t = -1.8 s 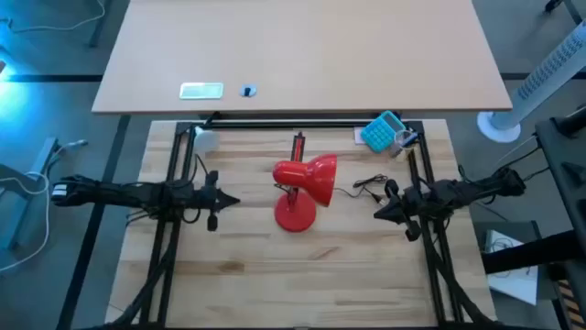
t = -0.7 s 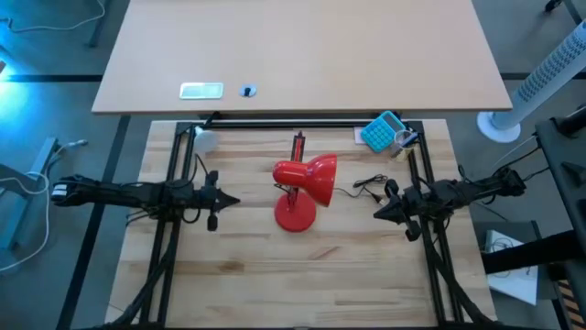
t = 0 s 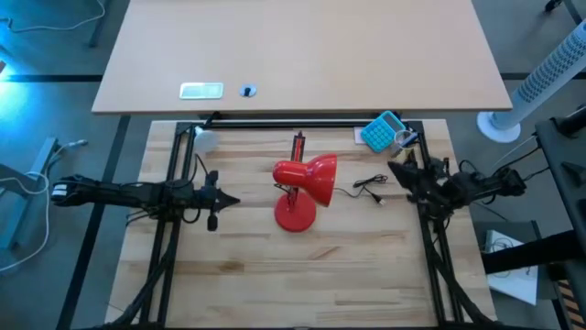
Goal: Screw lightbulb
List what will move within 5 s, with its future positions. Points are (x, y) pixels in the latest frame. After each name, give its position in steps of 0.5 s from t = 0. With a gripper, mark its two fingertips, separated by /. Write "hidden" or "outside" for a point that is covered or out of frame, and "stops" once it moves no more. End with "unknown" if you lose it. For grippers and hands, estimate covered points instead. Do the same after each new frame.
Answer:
robot's left gripper: (241, 201)/(241, 201) (241, 201)/(241, 201) (241, 192)/(241, 192) (240, 186)/(240, 186) (231, 177)/(231, 177) (236, 189)/(236, 189) (239, 197)/(241, 200) (237, 197)/(241, 205) stops
robot's right gripper: (386, 164)/(386, 163) (369, 167)/(369, 167) (324, 197)/(324, 197) (299, 217)/(300, 217) (312, 214)/(313, 213) (309, 212)/(312, 210) (294, 200)/(302, 193) (300, 186)/(307, 181) (294, 175)/(299, 172) (285, 175)/(290, 173) (288, 175)/(290, 174)

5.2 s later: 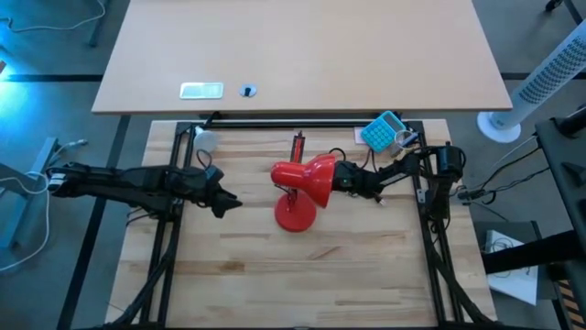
red desk lamp: (301, 186) (299, 188) (289, 199) (305, 208) (319, 212) (315, 216) stops
robot's left gripper: (237, 198)/(242, 204) (237, 178)/(241, 184) (224, 151)/(230, 159) (222, 148)/(229, 157) (220, 147)/(227, 155) (222, 152)/(228, 161) (222, 159)/(228, 167) (210, 157)/(220, 162) (205, 133)/(217, 138) (207, 127)/(220, 133) (199, 134)/(211, 141)
robot's right gripper: (288, 176)/(289, 174) (287, 176)/(288, 175) (292, 175)/(294, 173) (321, 175)/(323, 172) (345, 193)/(348, 190) (345, 208)/(348, 205) (341, 207)/(347, 201) (329, 193)/(341, 183) (330, 194)/(341, 182) (332, 201)/(341, 186) (332, 201)/(341, 186)

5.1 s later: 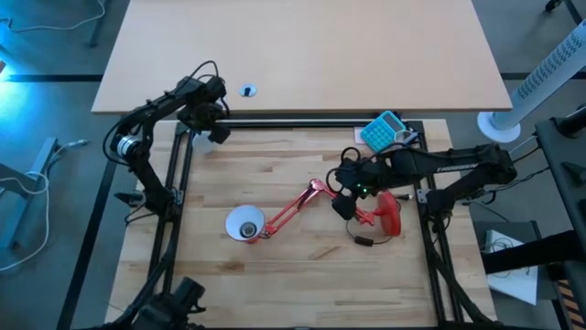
white lightbulb: (205, 140) (205, 140) (204, 143) (210, 147) (225, 147) (235, 143) (236, 137) (238, 137) stops
robot's left gripper: (201, 134)/(212, 141) (199, 130)/(211, 137) (200, 136)/(212, 143) (209, 145)/(220, 152) (231, 146)/(239, 154) (227, 133)/(229, 146) (230, 134)/(235, 146) (231, 134)/(233, 147) (231, 132)/(234, 145) (228, 131)/(233, 142) (232, 138)/(235, 150)
robot's right gripper: (332, 201)/(341, 186) (332, 199)/(341, 184) (331, 193)/(341, 179) (331, 192)/(341, 178) (331, 191)/(342, 177) (331, 190)/(342, 178) (330, 195)/(343, 184) (330, 187)/(343, 176) (330, 185)/(344, 175) (326, 185)/(340, 176) (321, 186)/(334, 178)

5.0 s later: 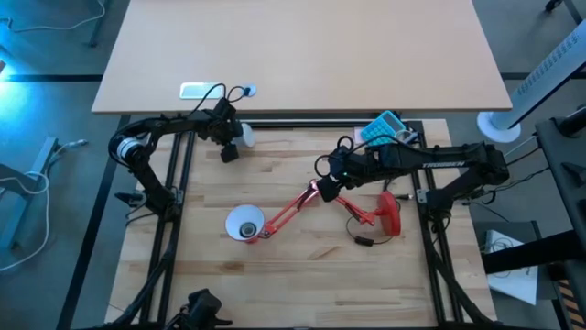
white lightbulb: (241, 136) (243, 140) (244, 131) (248, 123) (246, 159) (240, 205) (233, 215) (239, 207) (245, 210) stops
robot's left gripper: (232, 138)/(235, 150) (235, 143)/(238, 153) (239, 142)/(242, 147) (249, 131)/(253, 136) (253, 164)/(257, 171) (242, 215)/(244, 225) (237, 222)/(239, 231) (244, 215)/(247, 223) (253, 222)/(256, 229) stops
robot's right gripper: (321, 186)/(334, 178) (320, 185)/(333, 177) (316, 157)/(327, 147) (313, 151)/(320, 137) (302, 173)/(307, 159) (256, 208)/(261, 196) (225, 211)/(234, 200) (233, 198)/(241, 189) (238, 198)/(247, 191) (239, 205)/(248, 197) (239, 210)/(247, 201)

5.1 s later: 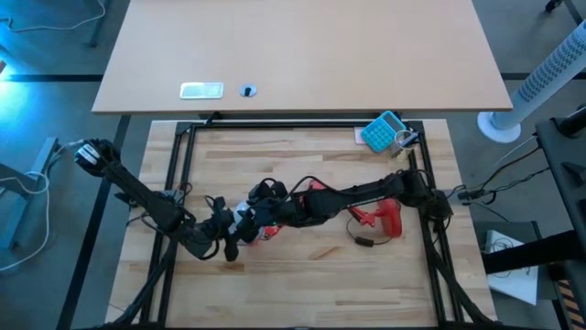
robot's left gripper: (252, 219)/(255, 229) (249, 223)/(251, 233) (252, 226)/(254, 237) (253, 224)/(255, 241) (249, 223)/(251, 244) (249, 223)/(251, 243) (247, 222)/(249, 242) (243, 218)/(245, 239) (243, 217)/(244, 237) (238, 210)/(240, 230) (240, 210)/(242, 229)
robot's right gripper: (239, 211)/(247, 202) (240, 214)/(247, 205) (240, 215)/(247, 205) (240, 218)/(247, 208) (241, 219)/(247, 208) (269, 211)/(277, 199) (272, 228)/(280, 219) (276, 233)/(280, 219) (265, 235)/(268, 217) (259, 233)/(263, 215) (257, 229)/(262, 212)

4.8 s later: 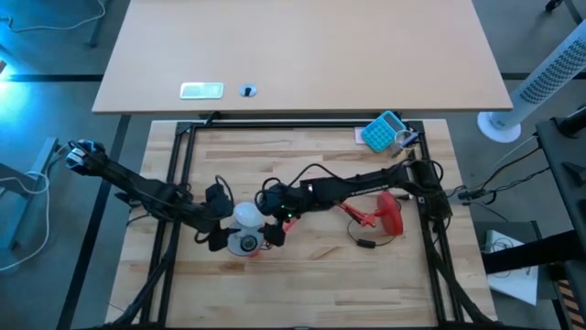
white lightbulb: (247, 215) (246, 217) (244, 223) (246, 229) (244, 230) (242, 231) (242, 230) (242, 232) (242, 235) stops
robot's left gripper: (239, 210)/(241, 229) (239, 213)/(241, 230) (243, 217)/(243, 235) (247, 225)/(247, 243) (243, 224)/(244, 241) (241, 228)/(240, 245) (240, 231)/(239, 248) (239, 232)/(238, 249) (238, 234)/(237, 251) (239, 237)/(238, 254) (238, 239)/(236, 256)
robot's right gripper: (258, 230)/(262, 212) (256, 230)/(260, 213) (258, 237)/(260, 217) (257, 239)/(258, 218) (257, 241)/(258, 221) (257, 242)/(257, 222) (256, 243)/(258, 223) (256, 248)/(257, 228) (253, 247)/(255, 227) (253, 249)/(255, 230) (255, 250)/(257, 231)

